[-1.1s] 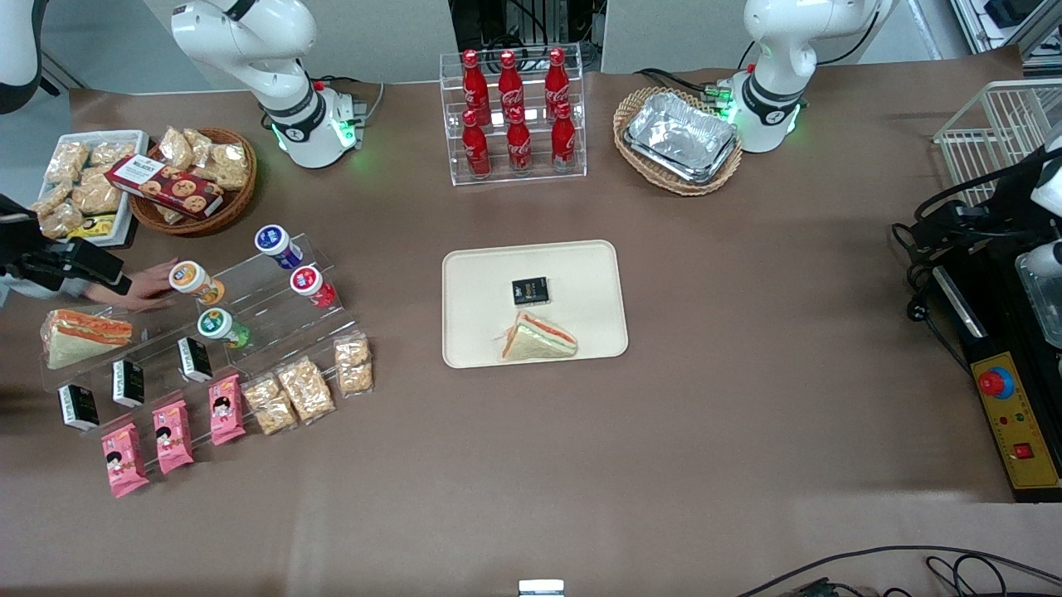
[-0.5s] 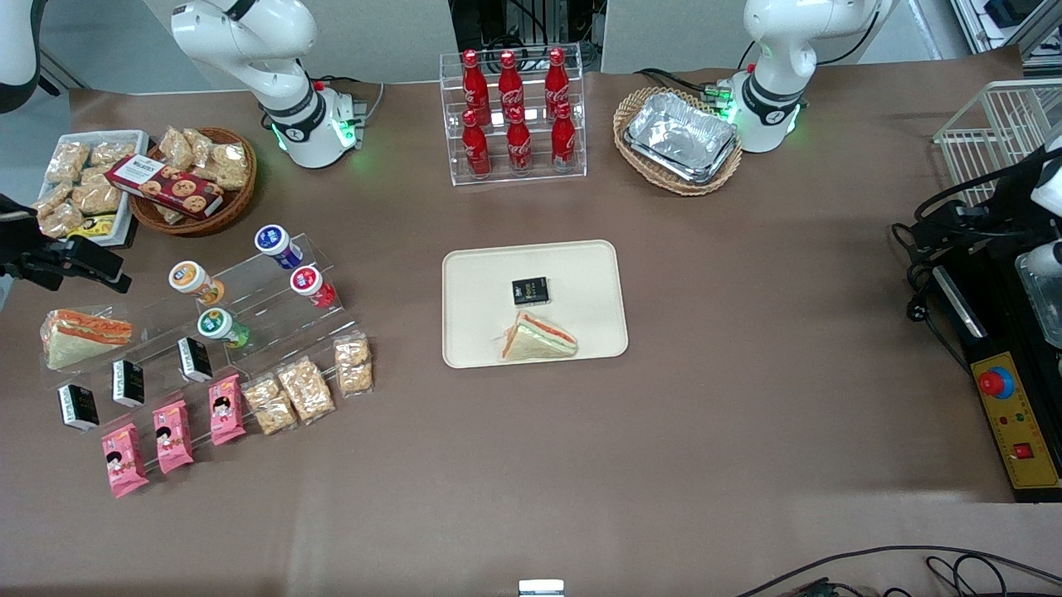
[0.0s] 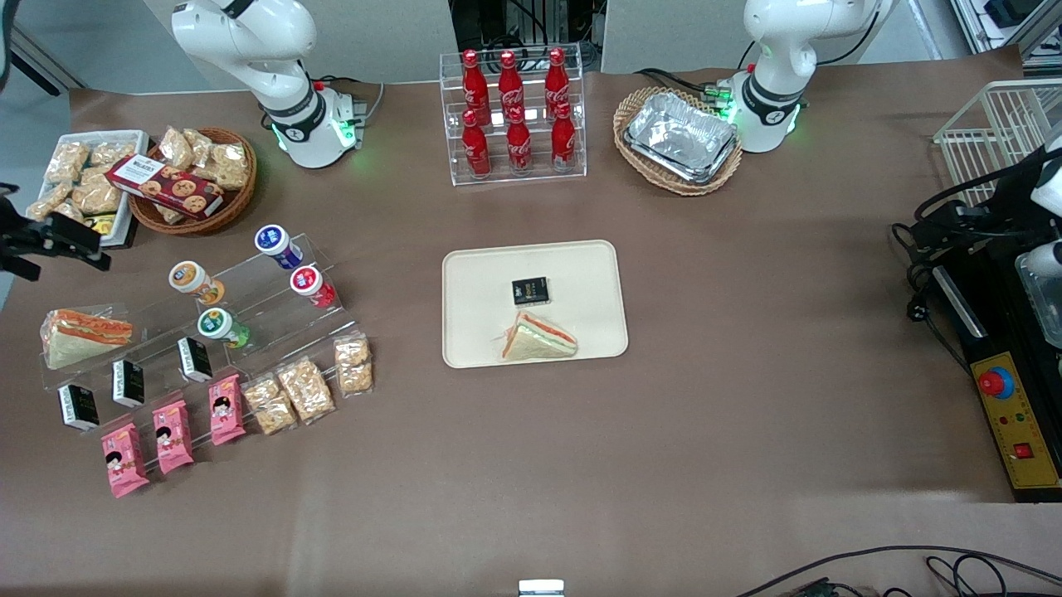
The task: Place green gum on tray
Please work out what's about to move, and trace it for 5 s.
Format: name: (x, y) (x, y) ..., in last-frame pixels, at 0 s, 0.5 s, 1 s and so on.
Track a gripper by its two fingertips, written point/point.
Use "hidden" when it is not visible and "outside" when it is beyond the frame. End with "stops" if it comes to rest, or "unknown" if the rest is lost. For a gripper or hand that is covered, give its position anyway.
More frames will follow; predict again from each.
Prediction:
green gum bottle: (222, 327) (222, 327) (222, 327) (222, 327) (222, 327) (222, 327) (222, 327) (222, 327) (204, 327) (169, 317) (195, 291)
gripper: (44, 273)/(108, 264) (58, 255)/(118, 244) (111, 303)/(166, 293) (159, 324)/(208, 315) (182, 332)/(230, 322) (184, 333)/(231, 323) (194, 334)/(239, 324) (200, 334)/(233, 327) (195, 337)/(225, 331) (120, 318)/(156, 310) (152, 287)/(191, 280)

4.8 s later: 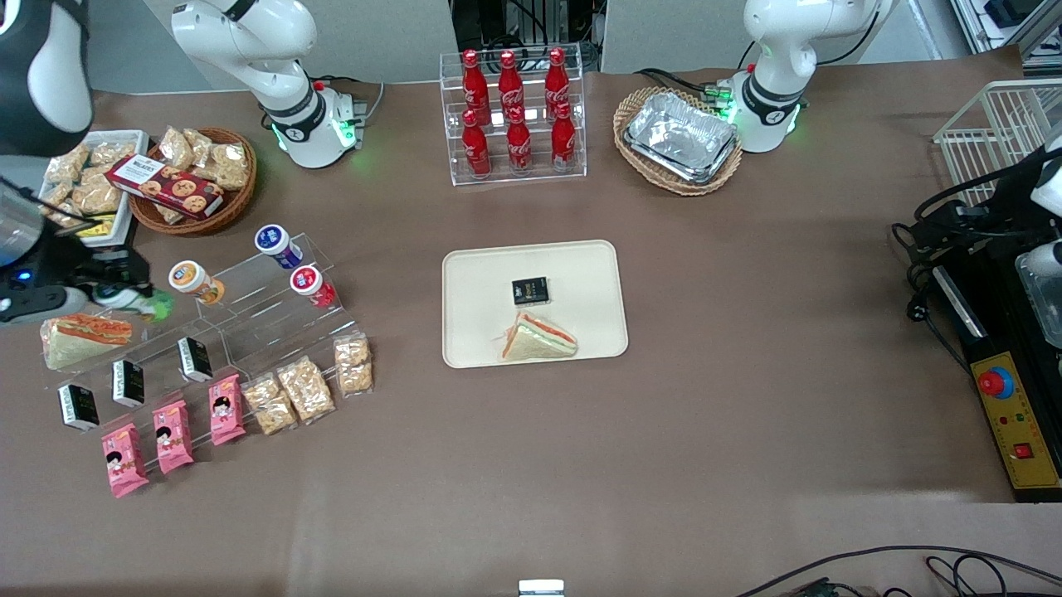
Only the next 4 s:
green gum bottle: (146, 302) (265, 277) (358, 277) hidden hidden hidden hidden (466, 270) (466, 270)
gripper: (110, 300)/(149, 292) (237, 268)/(275, 264) (341, 268)/(376, 267) (431, 278)/(460, 278) (456, 274)/(484, 275) (455, 270)/(481, 270) (454, 270)/(484, 271) (420, 259)/(465, 262) (310, 248)/(366, 250)

